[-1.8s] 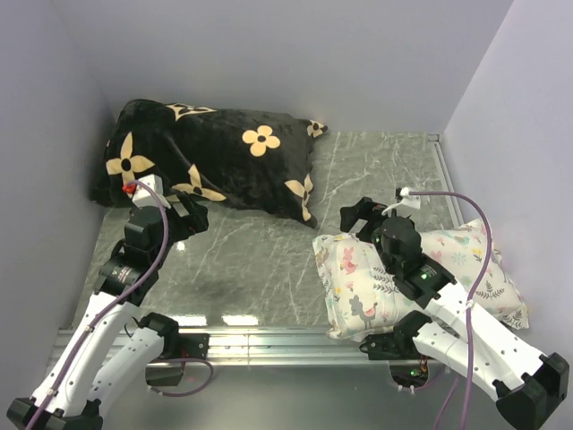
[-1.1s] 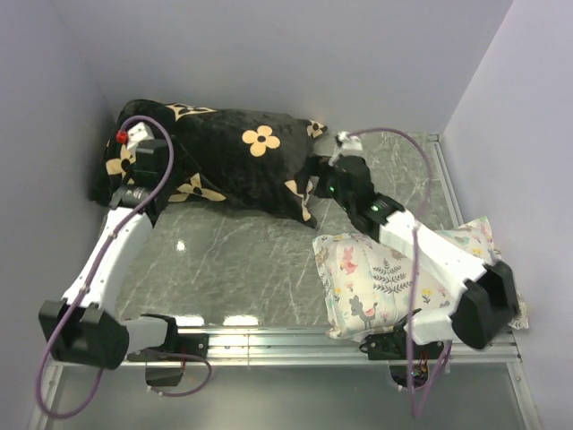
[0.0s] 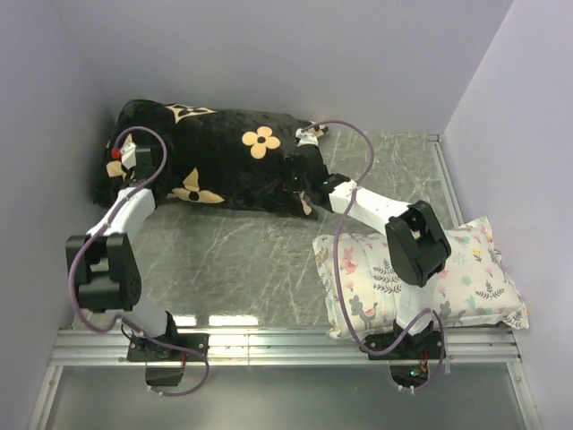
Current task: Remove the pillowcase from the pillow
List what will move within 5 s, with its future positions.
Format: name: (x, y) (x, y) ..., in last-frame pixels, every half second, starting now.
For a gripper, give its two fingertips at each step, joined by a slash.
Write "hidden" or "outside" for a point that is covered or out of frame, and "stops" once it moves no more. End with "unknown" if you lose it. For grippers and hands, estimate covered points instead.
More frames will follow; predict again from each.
black flower-patterned pillowcase: (211, 159) (219, 182) (228, 196) (231, 194) (231, 192) (240, 187) (248, 187) (250, 196) (249, 205) (250, 201) (251, 198)
robot's left gripper: (168, 183)/(168, 183) (143, 156)/(143, 156) (201, 154)/(201, 154) (203, 151)/(203, 151) (203, 151)/(203, 151) (206, 148)/(206, 148) (206, 148)/(217, 144) (202, 151)/(227, 142) (212, 188)/(229, 182) (210, 169)/(210, 169) (211, 173)/(211, 173)
robot's right gripper: (286, 178)/(286, 178) (314, 145)/(314, 145) (314, 148)/(328, 154) (308, 102)/(336, 111) (216, 224)/(244, 209) (247, 210)/(247, 210) (286, 183)/(286, 183) (271, 187)/(271, 187) (259, 194)/(279, 190) (285, 223)/(312, 222) (270, 219)/(294, 221)

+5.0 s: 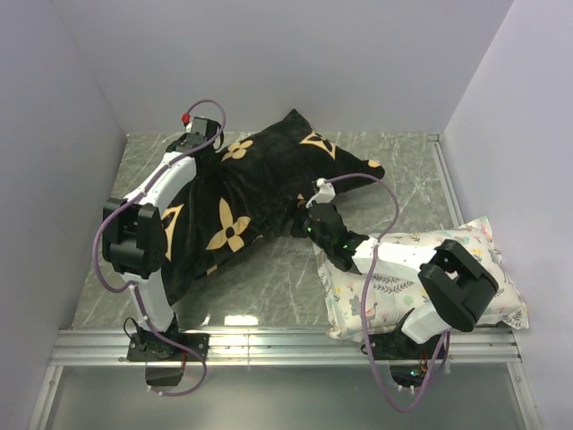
black flower-patterned pillowcase: (251, 198) (244, 194) (263, 201) (268, 208) (268, 207) (273, 205) (274, 204) (280, 203) (287, 199) (290, 197) (290, 194)
robot's left gripper: (211, 173)/(211, 173) (211, 171)/(214, 171) (218, 154)/(243, 150) (173, 134)/(205, 122) (146, 182)/(169, 164) (140, 207)/(152, 186) (160, 213)/(172, 191) (177, 213)/(195, 194) (196, 203)/(222, 191) (219, 206)/(246, 199) (214, 192)/(214, 192)
robot's right gripper: (269, 216)/(294, 218) (279, 187)/(279, 187) (283, 116)/(283, 116) (278, 150)/(279, 150) (240, 152)/(269, 145) (183, 223)/(209, 205) (209, 213)/(211, 212) (235, 198)/(235, 198) (261, 190)/(261, 190) (260, 190)/(260, 190) (270, 183)/(270, 183)

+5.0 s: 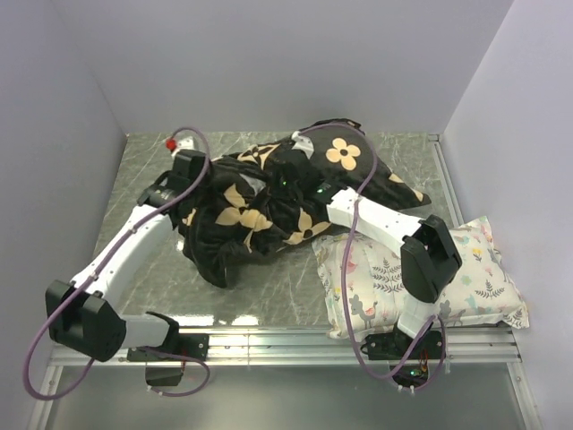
black flower-patterned pillowcase: (290, 193) (292, 193) (292, 193) (292, 192) (292, 192) (294, 192) (293, 191) (292, 191) (291, 191) (293, 188) (299, 182)
plain white pillow: (290, 191) (290, 189) (290, 188) (290, 188) (290, 188) (293, 188) (293, 187) (293, 186) (292, 186) (294, 185) (297, 181)
robot's left gripper: (214, 192)/(214, 192) (172, 211)/(172, 211) (187, 212)/(187, 212) (187, 212)/(187, 212) (187, 212)/(187, 212) (189, 210)/(189, 210) (189, 204)/(189, 204) (187, 178)/(217, 165) (207, 216)/(235, 200) (216, 213)/(216, 213) (208, 221)/(208, 221)
robot's right gripper: (270, 183)/(270, 183) (292, 183)/(292, 183) (282, 184)/(293, 187) (259, 174)/(277, 173) (210, 180)/(229, 176) (242, 200)/(271, 196) (240, 200)/(269, 196) (244, 197)/(244, 197) (244, 195)/(244, 195) (253, 188)/(253, 188) (272, 176)/(272, 176)

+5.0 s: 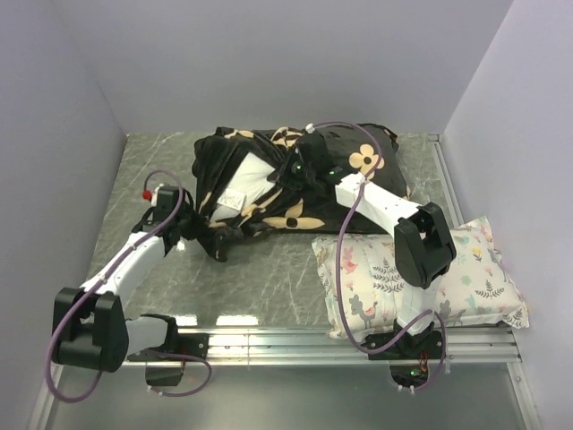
black flower-patterned pillowcase: (299, 182) (300, 183) (300, 184) (300, 184) (300, 184) (300, 184) (300, 184) (303, 181) (307, 175) (310, 171) (313, 168)
plain white pillow: (297, 181) (298, 182) (298, 182) (298, 182) (298, 182) (298, 182) (298, 182) (302, 179) (305, 174) (308, 170) (312, 167)
robot's left gripper: (208, 224)/(208, 224) (217, 233)/(217, 233) (213, 235)/(213, 235) (212, 235)/(212, 235) (212, 235)/(212, 235) (210, 234)/(210, 234) (210, 233)/(210, 233) (225, 229)/(225, 229) (238, 233)/(238, 233) (239, 233)/(240, 231) (247, 226)/(250, 223)
robot's right gripper: (272, 177)/(272, 177) (269, 185)/(269, 185) (235, 202)/(250, 194) (235, 228)/(250, 216) (220, 225)/(240, 210) (216, 223)/(239, 205) (232, 211)/(238, 207) (238, 200)/(238, 200) (244, 196)/(244, 196) (250, 190)/(250, 190) (253, 177)/(253, 177)

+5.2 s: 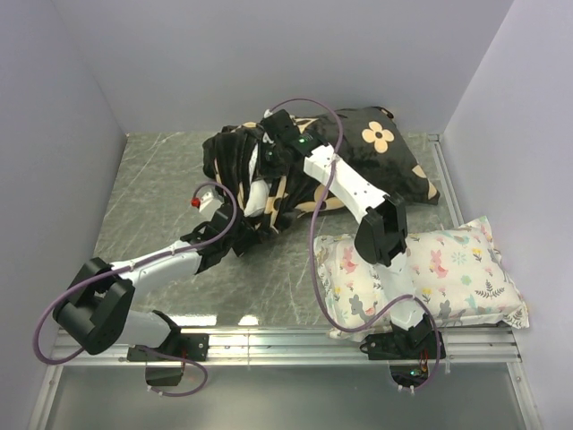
black flower-patterned pillowcase: (315, 167) (311, 172) (304, 177) (304, 187) (305, 190) (304, 188) (313, 186) (315, 184) (315, 180) stops
plain white pillow: (313, 165) (310, 171) (302, 178) (301, 186) (300, 188) (297, 186) (300, 181) (299, 176) (296, 170) stops
robot's left gripper: (249, 231)/(255, 226) (245, 216)/(245, 216) (218, 222)/(225, 211) (195, 223)/(212, 205) (211, 206)/(235, 193) (188, 189)/(188, 189) (194, 199)/(194, 199) (211, 200)/(226, 183) (170, 180)/(188, 157) (227, 203)/(245, 188) (227, 196)/(246, 183)
robot's right gripper: (255, 176)/(255, 176) (270, 191)/(270, 191) (268, 202)/(268, 202) (252, 219)/(252, 219) (250, 222)/(250, 222) (259, 216)/(259, 216) (286, 212)/(286, 212) (262, 185)/(262, 185) (257, 172)/(257, 172) (245, 172)/(245, 173) (240, 171)/(240, 171)

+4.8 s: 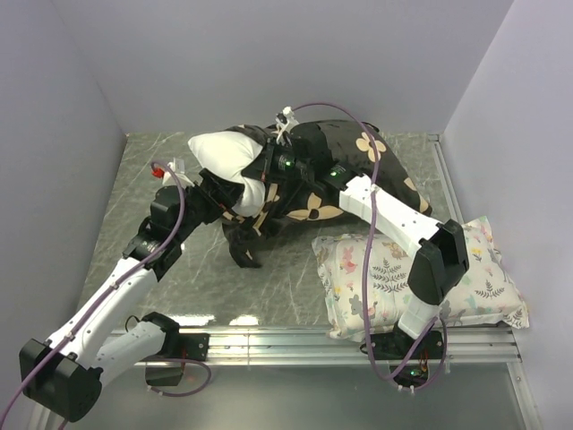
black flower-patterned pillowcase: (317, 178) (316, 178) (316, 179) (317, 178) (318, 176) (317, 176) (314, 177) (310, 178) (309, 178) stops
plain white pillow: (293, 170) (290, 170) (290, 171) (291, 170) (294, 170) (293, 170) (290, 170) (286, 171) (285, 171) (282, 170) (260, 174)
robot's left gripper: (227, 200)/(246, 186) (227, 194)/(245, 183) (232, 197)/(252, 184) (243, 185)/(246, 183) (229, 196)/(230, 195) (225, 195)/(226, 194) (214, 190)/(215, 189) (206, 189)/(207, 188) (204, 187)/(204, 186) (199, 181)/(200, 180) (167, 184)/(167, 183)
robot's right gripper: (242, 173)/(242, 173) (237, 172)/(237, 172) (237, 175)/(237, 175) (237, 174)/(237, 174) (234, 155)/(257, 151) (294, 193)/(319, 193) (321, 188)/(321, 188) (334, 185)/(336, 186) (301, 191)/(324, 190) (327, 182)/(327, 182) (359, 178)/(359, 178)

